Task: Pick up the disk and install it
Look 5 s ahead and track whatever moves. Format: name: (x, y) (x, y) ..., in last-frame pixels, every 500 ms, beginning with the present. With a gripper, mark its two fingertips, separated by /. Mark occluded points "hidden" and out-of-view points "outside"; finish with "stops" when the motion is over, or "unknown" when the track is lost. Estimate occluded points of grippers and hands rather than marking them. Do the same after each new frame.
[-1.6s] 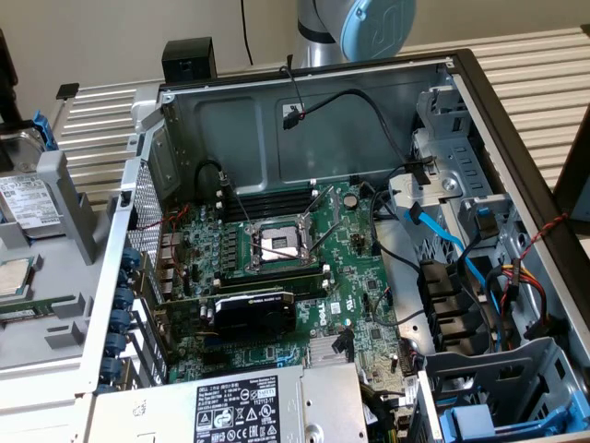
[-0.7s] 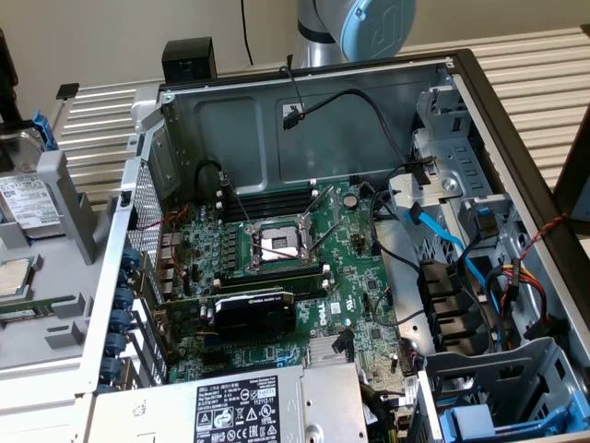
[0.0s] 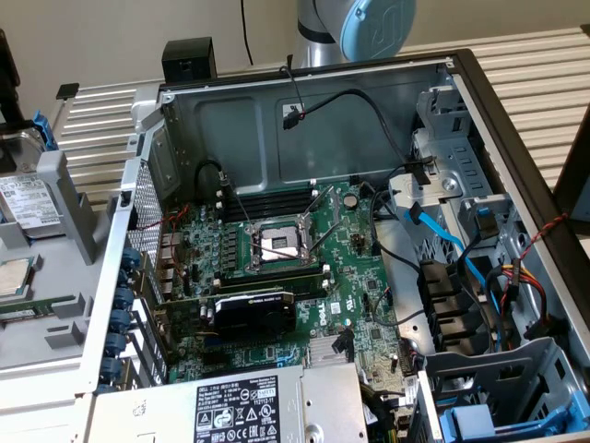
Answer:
black robot gripper: (6, 168)/(20, 149) (8, 169)/(20, 151) (10, 169)/(20, 154) (11, 169)/(20, 157) (12, 168)/(19, 158) (13, 168)/(19, 158) (12, 166)/(18, 158) (10, 162)/(17, 155) (8, 159)/(15, 153) (6, 156)/(14, 150) (4, 154)/(12, 148)

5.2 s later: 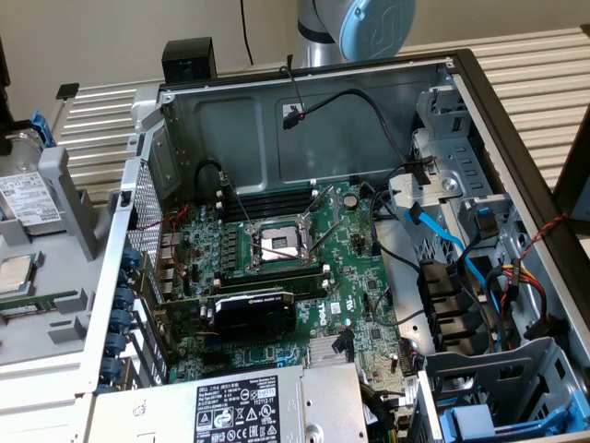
black robot gripper: (3, 153)/(11, 147) (2, 151)/(10, 144) (1, 150)/(9, 142) (0, 148)/(9, 141) (0, 147)/(8, 139) (0, 149)/(11, 138) (1, 152)/(14, 138) (4, 154)/(17, 139) (6, 157)/(19, 142) (8, 160)/(20, 146) (10, 163)/(20, 149)

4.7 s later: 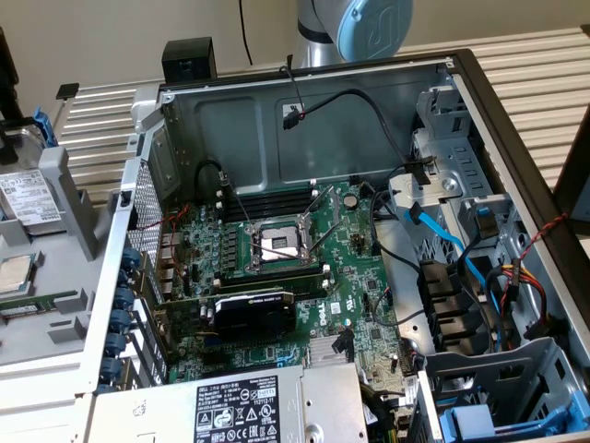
black robot gripper: (9, 162)/(20, 148) (10, 164)/(21, 150) (11, 167)/(21, 153) (12, 169)/(21, 156) (12, 171)/(21, 159) stops

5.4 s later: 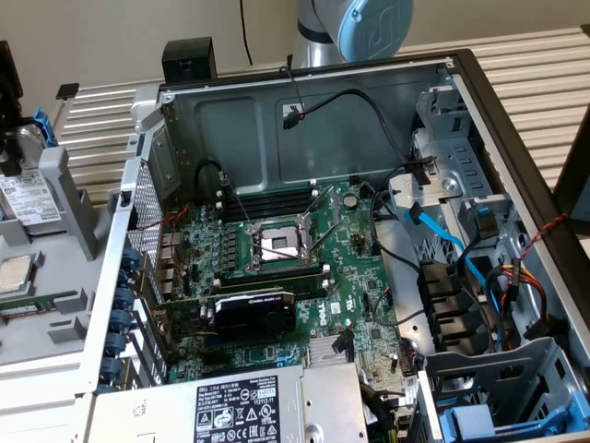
black robot gripper: (12, 174)/(19, 162) (14, 172)/(19, 162) (14, 169)/(19, 161) (13, 168)/(18, 160) (11, 167)/(16, 159) (10, 166)/(15, 158) (9, 166)/(14, 157) (9, 165)/(14, 157) (11, 164)/(16, 155) stops

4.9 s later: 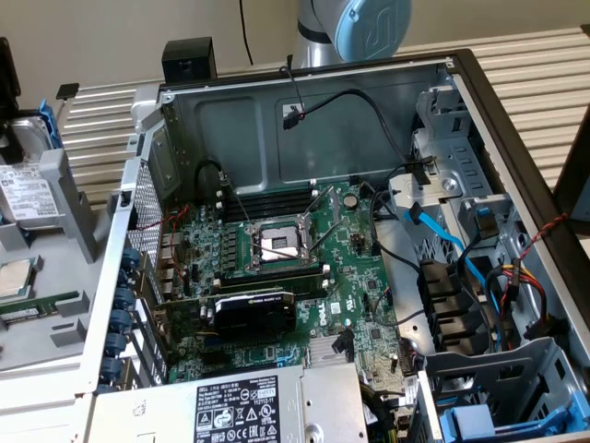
hard disk in blue caddy: (24, 171) (24, 169) (26, 167) (26, 166) (26, 165) (25, 164) (24, 163) (22, 159) (20, 153) (18, 147) (16, 140)
black robot gripper: (14, 162)/(19, 154) (15, 161)/(21, 153) (16, 158)/(22, 150) (17, 157)/(22, 149) (16, 157)/(22, 149) (15, 156)/(21, 148) (14, 155)/(19, 147) (11, 151)/(17, 143) (8, 145)/(13, 137) (5, 139)/(10, 131) (1, 132)/(6, 124)

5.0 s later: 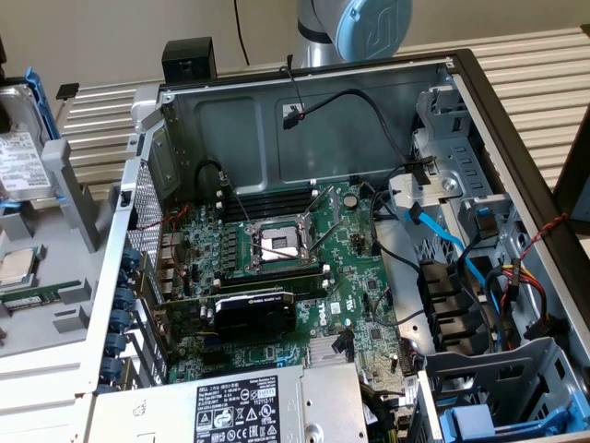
hard disk in blue caddy: (16, 140) (14, 133) (12, 128) (11, 124) (10, 120) (8, 116) (6, 110) (4, 101) (3, 90) (1, 77) (3, 65)
black robot gripper: (1, 132)/(6, 124) (0, 124)/(4, 116) (0, 118)/(3, 110) (0, 113)/(1, 105) outside outside outside outside outside outside outside

